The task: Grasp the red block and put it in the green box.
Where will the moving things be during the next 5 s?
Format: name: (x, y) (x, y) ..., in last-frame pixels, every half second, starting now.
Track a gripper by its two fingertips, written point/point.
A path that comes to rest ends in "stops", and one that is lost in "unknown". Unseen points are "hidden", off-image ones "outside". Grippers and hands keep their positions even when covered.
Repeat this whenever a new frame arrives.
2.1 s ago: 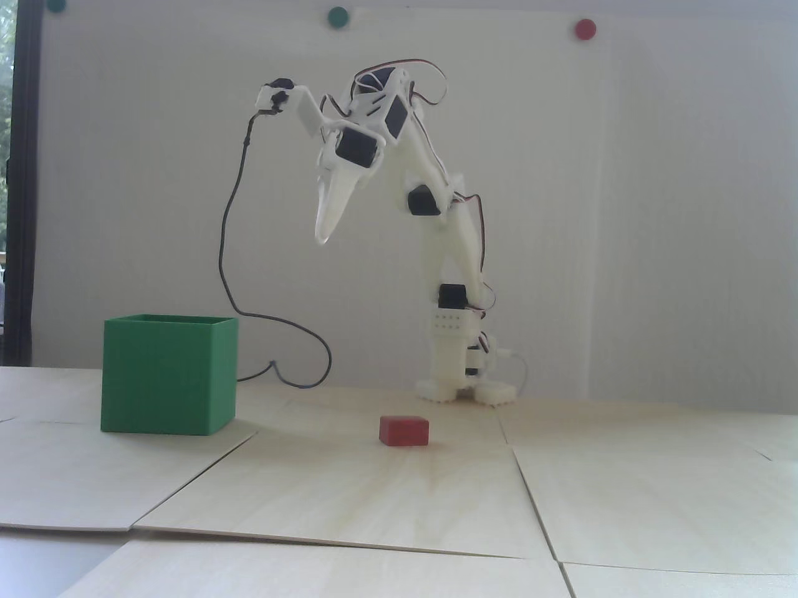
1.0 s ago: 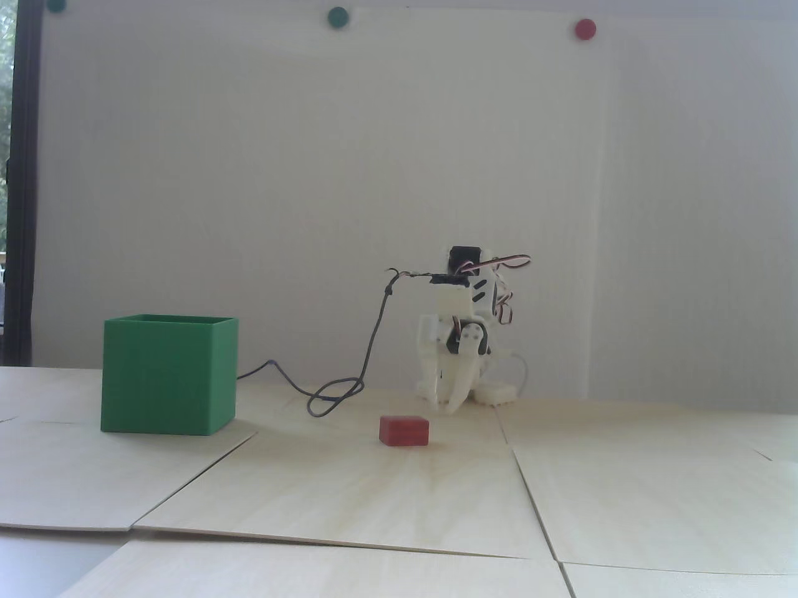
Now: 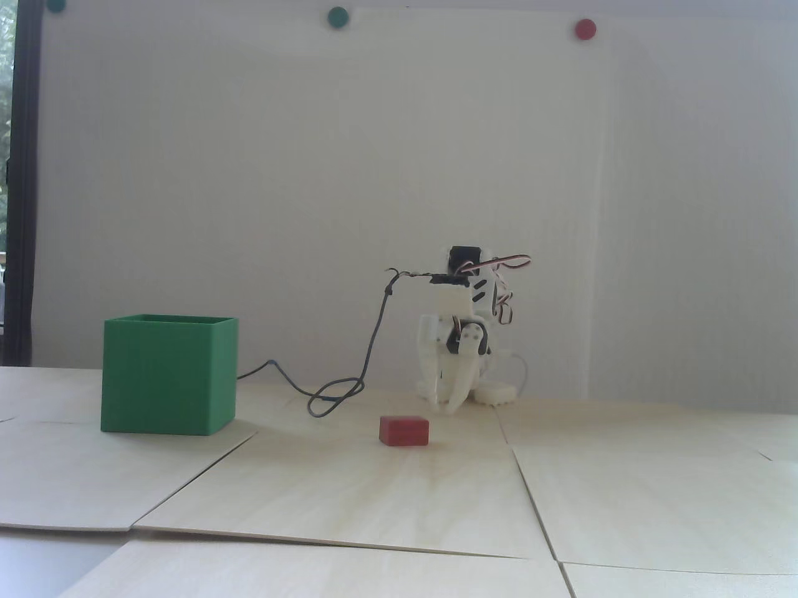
gripper: (454, 405)/(454, 405) (454, 405)/(454, 405) (454, 405)/(454, 405) (455, 405)/(455, 405) (458, 396)/(458, 396) (459, 347)/(459, 347) (431, 367)/(429, 365) (406, 374)/(390, 368) (400, 402)/(382, 398) (399, 398)/(381, 394) (398, 392)/(378, 388)

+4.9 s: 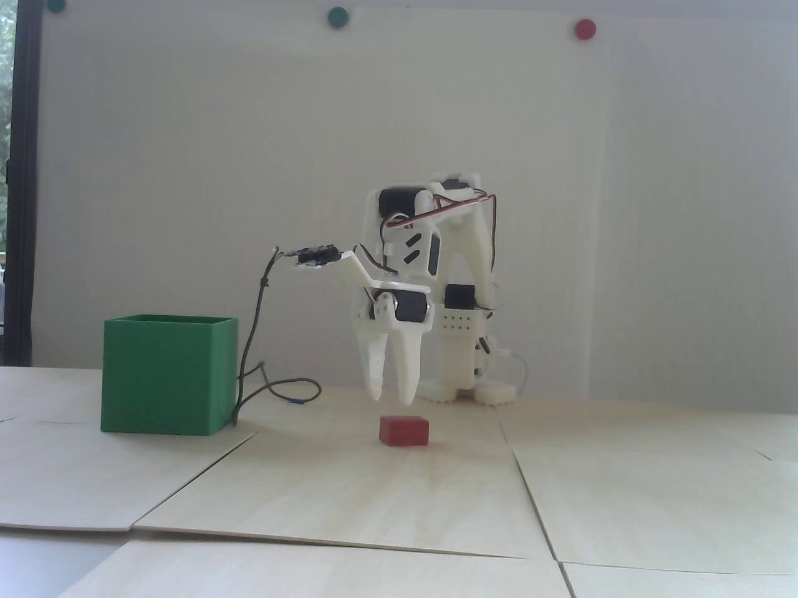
gripper: (399, 398)/(379, 394) (390, 398)/(370, 392) (383, 411)/(362, 405) (383, 410)/(362, 405) (386, 413)/(366, 409) (386, 389)/(365, 382) (382, 389)/(363, 382) (385, 408)/(366, 403) stops

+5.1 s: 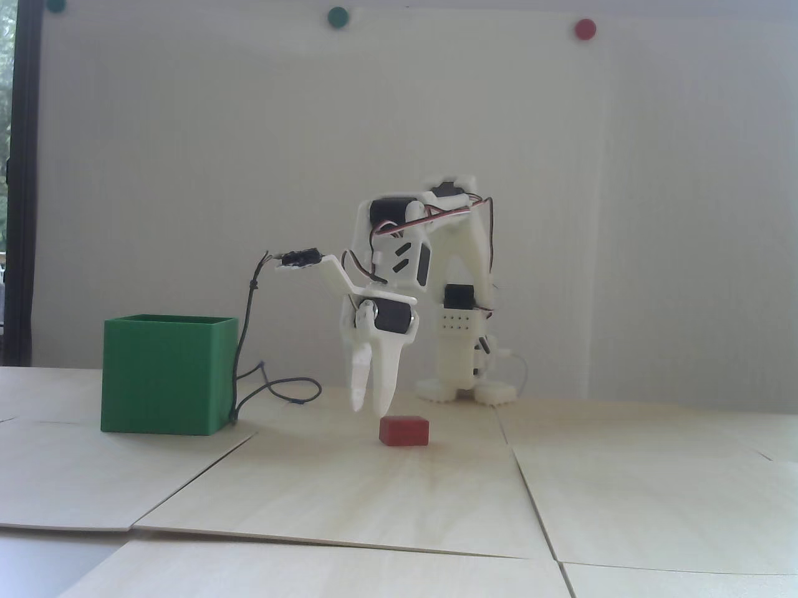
gripper: (386, 408)/(364, 403) (385, 400)/(364, 393) (387, 386)/(366, 378) (381, 386)/(360, 377) (385, 398)/(373, 393) (390, 399)/(384, 396) (399, 381)/(400, 376) (401, 367)/(403, 360) (415, 380)/(419, 374) (420, 393)/(425, 388) (439, 391)/(445, 389)

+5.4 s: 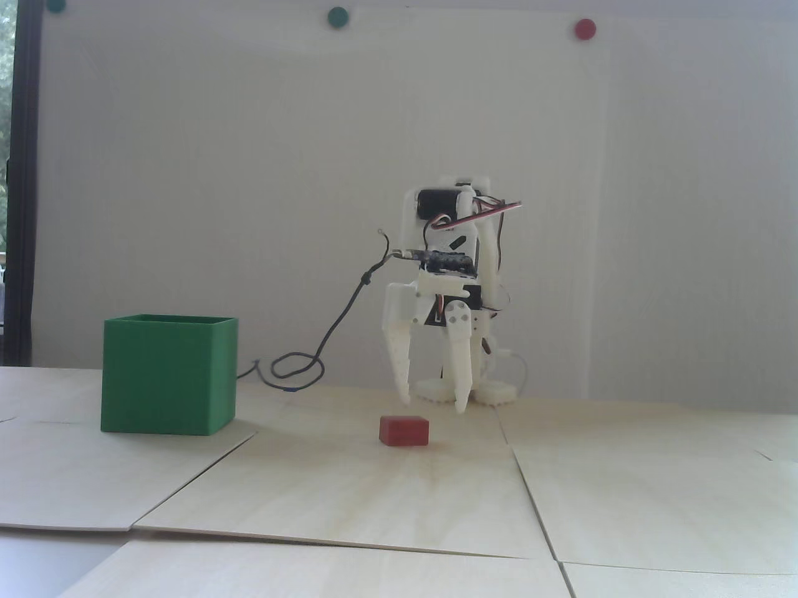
gripper: (438, 405)/(442, 403) (437, 405)/(441, 403) (408, 402)/(408, 400) (401, 402)/(401, 399) (401, 402)/(401, 399) (400, 401)/(403, 399) (400, 401)/(404, 400) (400, 414)/(405, 414) (400, 414)/(405, 414) (415, 413)/(421, 413) (436, 415)/(442, 414)

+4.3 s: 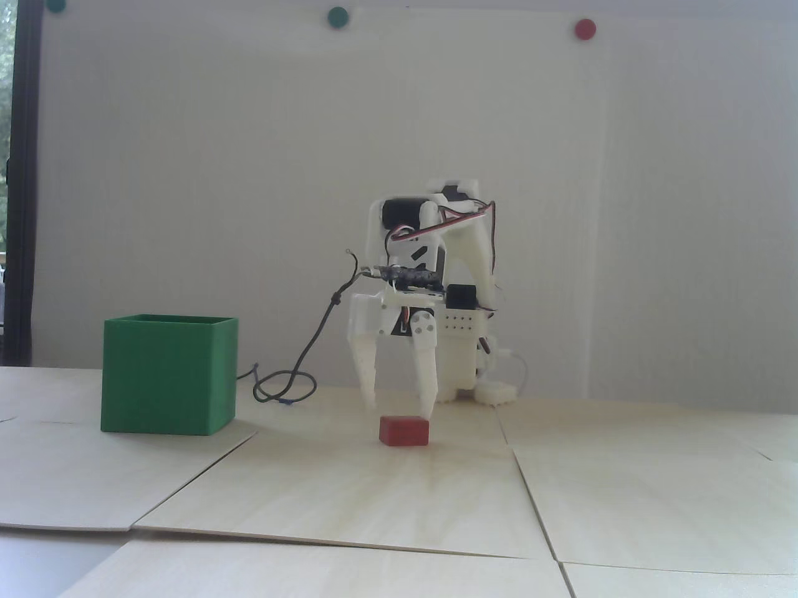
gripper: (400, 413)/(405, 413) (437, 415)/(444, 415) (426, 414)/(432, 414) (416, 413)/(420, 412) (411, 413)/(415, 412) (411, 413)/(415, 413) (411, 415)/(416, 414) (411, 414)/(416, 414) (414, 414)/(419, 415) (414, 414)/(421, 416) (408, 413)/(415, 416)

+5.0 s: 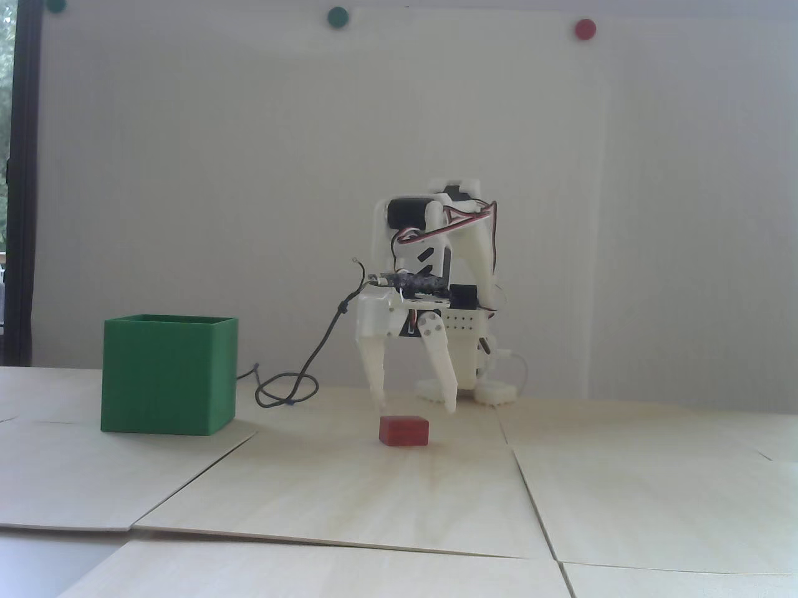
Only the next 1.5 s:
gripper: (408, 413)/(415, 416) (401, 407)/(407, 407) (414, 405)/(422, 405) (432, 406)/(439, 407)

